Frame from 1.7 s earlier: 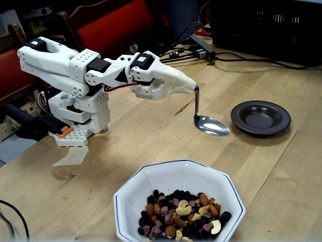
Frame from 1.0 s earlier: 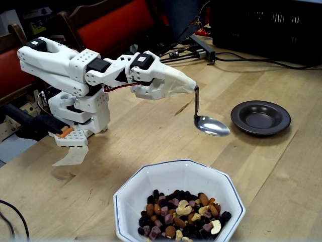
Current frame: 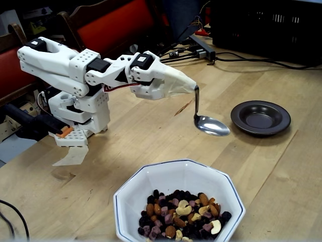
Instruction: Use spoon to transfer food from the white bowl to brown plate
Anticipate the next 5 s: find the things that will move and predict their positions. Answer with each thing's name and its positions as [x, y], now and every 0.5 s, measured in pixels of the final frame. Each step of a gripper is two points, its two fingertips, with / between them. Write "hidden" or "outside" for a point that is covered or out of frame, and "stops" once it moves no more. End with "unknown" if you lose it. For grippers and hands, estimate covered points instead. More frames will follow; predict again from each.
bent metal spoon: [207, 119] [207, 119] [207, 119] [207, 119] [207, 119] [207, 119] [207, 121] [205, 120] [206, 115] [231, 100] [198, 137]
white taped gripper: [195, 84]/[193, 90] [195, 84]/[193, 90] [195, 84]/[193, 90] [195, 84]/[193, 90] [195, 84]/[193, 90] [195, 84]/[193, 90] [196, 86]/[193, 92] [196, 85]/[193, 91] [199, 79]/[197, 85] [222, 61]/[220, 67] [195, 94]/[192, 100]

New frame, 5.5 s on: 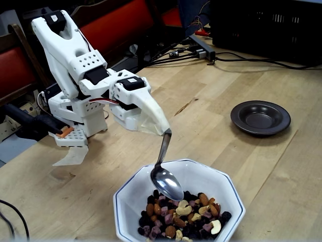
bent metal spoon: [166, 174] [160, 179] [154, 184] [151, 196] [147, 198] [152, 203] [157, 208] [151, 210] [155, 207] [173, 196] [189, 185]
spoonful of nuts and dried fruit: [170, 217] [170, 217] [170, 217] [170, 217] [170, 217] [170, 217] [170, 217] [170, 217] [172, 215] [185, 206] [197, 196]
white taped gripper: [169, 128]/[165, 133] [166, 134]/[162, 138] [164, 139]/[160, 144] [165, 153]/[160, 156] [164, 157]/[159, 161] [172, 162]/[167, 165] [178, 168]/[173, 171] [174, 173]/[169, 175] [176, 171]/[172, 173] [189, 160]/[184, 163] [199, 149]/[195, 153]

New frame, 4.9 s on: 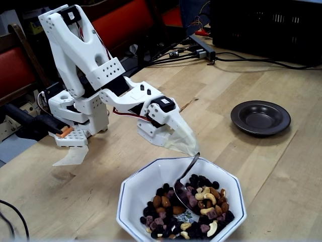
bent metal spoon: [187, 187] [197, 178] [208, 167] [218, 155] [220, 143] [222, 114] [223, 125] [232, 95] [236, 75] [236, 69] [235, 73]
white octagonal bowl of trail mix: [181, 202] [185, 199] stops
spoonful of nuts and dried fruit: [195, 198] [205, 187] [216, 175] [226, 163] [229, 151] [227, 120] [224, 130] [234, 100] [238, 80] [237, 74] [237, 78]
white taped gripper: [198, 151]/[194, 155] [204, 141]/[200, 146] [208, 128]/[204, 133] [211, 116]/[207, 121] [210, 104]/[206, 111] [204, 74]/[202, 81] [211, 86]/[209, 92] [217, 59]/[215, 66] [220, 43]/[219, 49] [221, 38]/[220, 44] [224, 43]/[222, 49]

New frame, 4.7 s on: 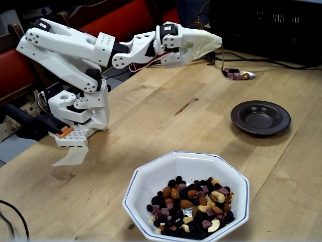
bent metal spoon: [234, 70] [236, 75] [237, 81] [237, 87] [236, 96] [238, 101] [249, 94] [250, 94] [250, 97] [247, 105] [245, 112]
spoonful of nuts and dried fruit: [236, 75] [237, 80] [238, 85] [239, 92] [238, 102] [241, 107] [253, 99] [254, 99] [255, 102] [257, 113] [259, 122]
white taped gripper: [221, 39]/[220, 45] [225, 45]/[224, 51] [229, 50]/[228, 56] [232, 57]/[230, 63] [232, 66]/[230, 71] [235, 70]/[233, 76] [244, 62]/[242, 67] [245, 62]/[242, 67] [244, 63]/[242, 69] [244, 73]/[242, 78] [243, 81]/[241, 85]

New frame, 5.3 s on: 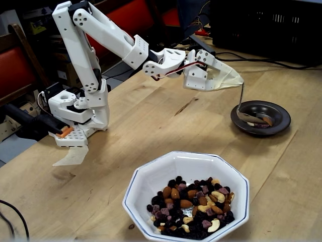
bent metal spoon: [248, 112] [250, 111] [243, 112] [247, 77] [238, 85] [225, 100] [215, 108] [210, 107] [210, 98] stops
white taped gripper: [243, 81]/[242, 84] [243, 81]/[242, 84] [243, 80]/[241, 85] [238, 45]/[236, 51] [230, 51]/[228, 57] [218, 65]/[216, 71] [207, 74]/[205, 80] [200, 74]/[198, 80] [197, 63]/[195, 69] stops

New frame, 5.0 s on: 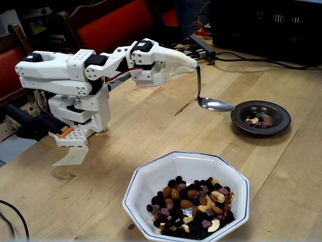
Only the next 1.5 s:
bent metal spoon: [210, 98] [210, 99] [205, 105] [194, 119]
white taped gripper: [197, 63]/[195, 69] [196, 64]/[194, 70] [192, 69]/[190, 75] [182, 79]/[179, 86]

